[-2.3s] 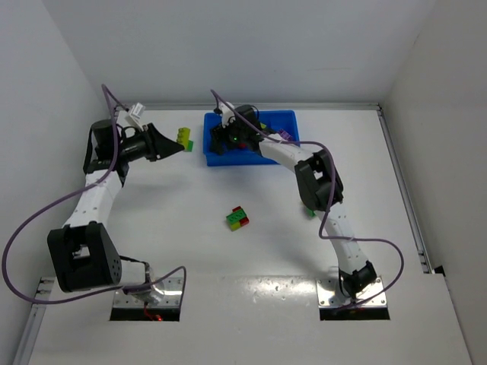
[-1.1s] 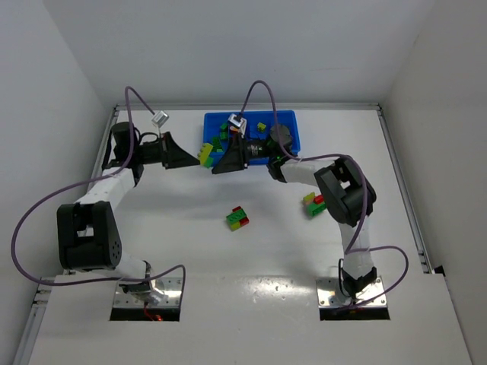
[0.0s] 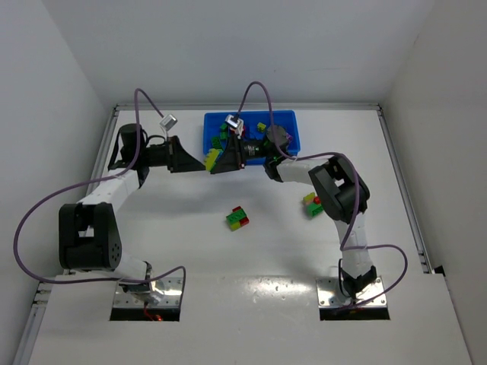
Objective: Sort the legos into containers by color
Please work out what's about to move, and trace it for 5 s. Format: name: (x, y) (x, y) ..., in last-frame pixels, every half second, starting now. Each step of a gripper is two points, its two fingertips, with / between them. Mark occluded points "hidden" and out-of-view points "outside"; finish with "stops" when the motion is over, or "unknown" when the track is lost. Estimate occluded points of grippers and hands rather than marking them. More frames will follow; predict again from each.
lime green lego brick: (212, 159) (228, 150) (244, 140) (260, 131) (266, 144) (266, 144) (266, 144) hidden (266, 144) stops
small green lego brick: (215, 166) (242, 167) (270, 168) (297, 169) (292, 163) (260, 148) (217, 142) stops
robot's left gripper: (206, 168)/(206, 167) (193, 156)/(194, 156) (239, 136)/(244, 138) (253, 138)/(260, 139) (254, 137)/(268, 141) (173, 77)/(200, 80) (153, 143)/(176, 142) (157, 142)/(179, 143) (203, 184)/(215, 199) (229, 206)/(239, 219) (232, 209)/(242, 221)
robot's right gripper: (211, 171)/(209, 171) (224, 190)/(222, 189) (265, 170)/(268, 166) (294, 173)/(300, 170) (295, 173)/(300, 170) (246, 138)/(251, 135) (217, 149)/(222, 146) (214, 148)/(226, 140) (278, 128)/(294, 118) (306, 183)/(322, 176) (309, 181)/(325, 175)

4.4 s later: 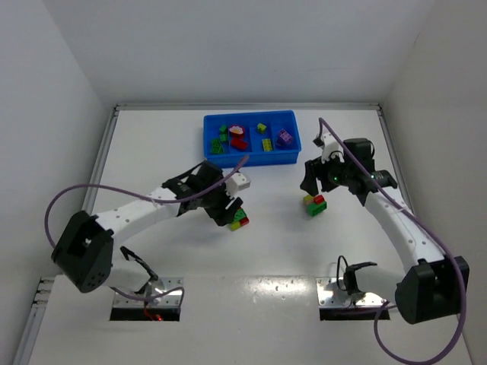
long green lego brick: (236, 217) (236, 217) (236, 217) (240, 216) (251, 190) (241, 190) (238, 187) (241, 191) (243, 192) (244, 190) (233, 176)
long red lego brick: (240, 216) (240, 216) (241, 216) (246, 215) (256, 191) (246, 193) (243, 187) (245, 191) (248, 193) (249, 193) (246, 169)
small lime green lego brick: (235, 226) (235, 226) (235, 226) (240, 224) (251, 201) (241, 203) (239, 196) (242, 200) (244, 201) (244, 200) (235, 185)
robot's left gripper: (224, 208)/(233, 221) (232, 208)/(242, 220) (236, 213)/(242, 221) (239, 212)/(244, 218) (252, 190)/(254, 192) (239, 192)/(244, 196) (234, 185)/(241, 189) (237, 189)/(244, 194) (241, 189)/(247, 194) (240, 189)/(246, 194) (240, 175)/(247, 180)
robot's right gripper: (301, 185)/(317, 177) (308, 182)/(324, 175) (311, 181)/(326, 175) (305, 183)/(318, 177) (276, 193)/(283, 183) (264, 188)/(273, 183) (250, 194)/(257, 193) (247, 194)/(254, 193) (249, 193)/(253, 192) (250, 192)/(253, 192) (258, 191)/(261, 191)

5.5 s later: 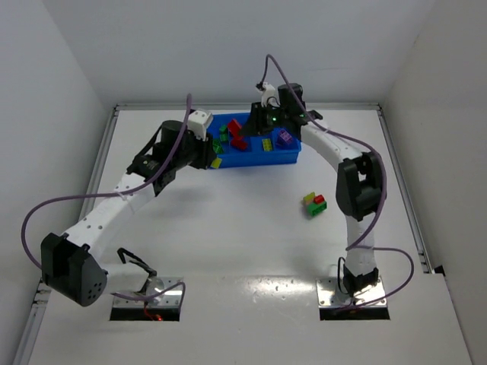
long green lego brick: (212, 155) (209, 156) (209, 155) (214, 155) (219, 156) (222, 156) (223, 156) (226, 159) (221, 153) (222, 141) (217, 144)
long red lego brick: (236, 129) (236, 139) (237, 144) stops
small lime green lego brick: (216, 163) (212, 164) (213, 164) (218, 163) (223, 165) (225, 167) (226, 167) (229, 168) (263, 151) (270, 147) (274, 144)
robot's left gripper: (207, 152)/(215, 155) (201, 154)/(209, 156) (203, 154)/(211, 157) (210, 152)/(217, 154) (216, 155)/(223, 158) (219, 157)/(227, 159) (221, 158)/(228, 160) (220, 160)/(227, 162) (214, 159)/(222, 161) (219, 140)/(227, 141) (214, 136)/(228, 139)
robot's right gripper: (239, 134)/(243, 133) (236, 149)/(239, 148) (234, 144)/(245, 140) (235, 170)/(241, 168) (229, 175)/(235, 173) (226, 168)/(233, 167) (228, 168)/(230, 168) (230, 170)/(232, 169) (266, 155)/(269, 155) (275, 148)/(278, 148) (278, 149)/(281, 149)

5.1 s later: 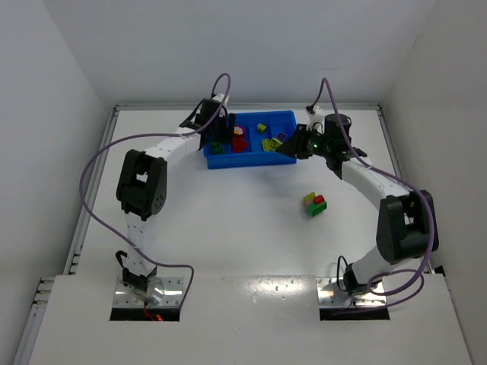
small lime green lego brick: (275, 144) (269, 136) (258, 140) (258, 143) stops
robot's left gripper: (212, 134)/(230, 137) (204, 101)/(225, 105) (194, 116)/(216, 121) (215, 154)/(232, 164) (247, 180)/(258, 195) (265, 194)/(275, 213) (289, 223)/(292, 242) (302, 221)/(305, 237) (312, 214)/(314, 225) (306, 216)/(306, 216) (304, 205)/(310, 217)
robot's right gripper: (278, 149)/(281, 149) (270, 129)/(273, 128) (256, 135)/(265, 133) (275, 134)/(288, 131) (319, 191)/(332, 183) (335, 209)/(350, 201) (354, 196)/(372, 194) (366, 194)/(383, 198) (368, 194)/(383, 199) (367, 193)/(382, 198) (363, 192)/(377, 196)

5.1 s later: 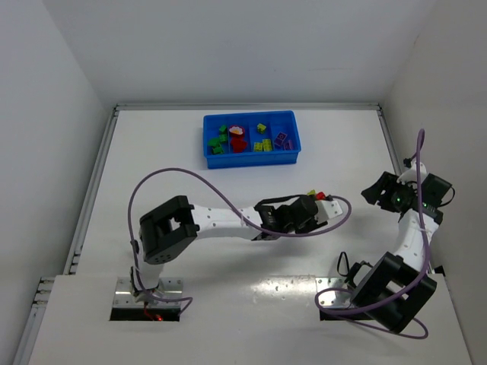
green, red, purple and lime lego cluster: (316, 201) (316, 201) (316, 200) (318, 198) (319, 197) (319, 197) (319, 197) (320, 199) (316, 204) (291, 192) (267, 187)
robot's left gripper: (305, 210)/(311, 222) (305, 212)/(311, 226) (311, 208)/(317, 222) (314, 208)/(317, 214) (308, 211)/(308, 211) (268, 180)/(281, 194) (236, 153)/(253, 163) (229, 158)/(246, 167) (230, 158)/(247, 168) (233, 177)/(245, 186) (236, 180)/(247, 197)
robot's right gripper: (363, 192)/(377, 196) (364, 192)/(378, 196) (364, 192)/(378, 197) (364, 192)/(378, 197) (363, 192)/(377, 196) (345, 189)/(354, 190) (315, 186)/(323, 183) (315, 199)/(326, 192) (312, 205)/(318, 199) (291, 197)/(296, 193) (258, 187)/(262, 191)

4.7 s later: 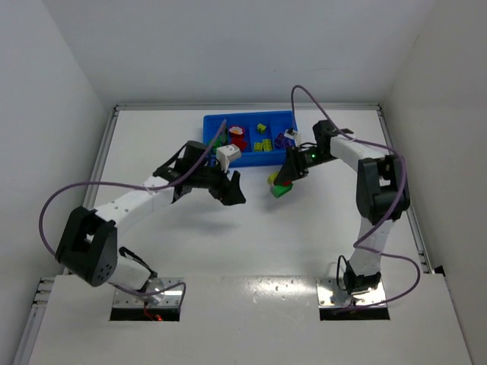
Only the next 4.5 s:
green, red, purple and lime lego cluster: (279, 184) (260, 189) (259, 189) (258, 189) (257, 190) (257, 196) (253, 207) (253, 181) (253, 173) (252, 171)
robot's left gripper: (235, 189)/(246, 200) (240, 186)/(246, 207) (249, 192)/(250, 212) (259, 192)/(257, 211) (261, 194)/(260, 203) (260, 197)/(260, 207) (254, 207)/(257, 217) (247, 166)/(250, 169) (250, 159)/(250, 160) (247, 157)/(246, 158)
robot's right gripper: (275, 183)/(279, 183) (253, 187)/(258, 192) (253, 187)/(259, 193) (252, 186)/(257, 192) (250, 188)/(255, 195) (251, 183)/(257, 194) (285, 160)/(291, 169) (286, 188)/(288, 178) (264, 195)/(263, 180) (259, 188)/(257, 174)

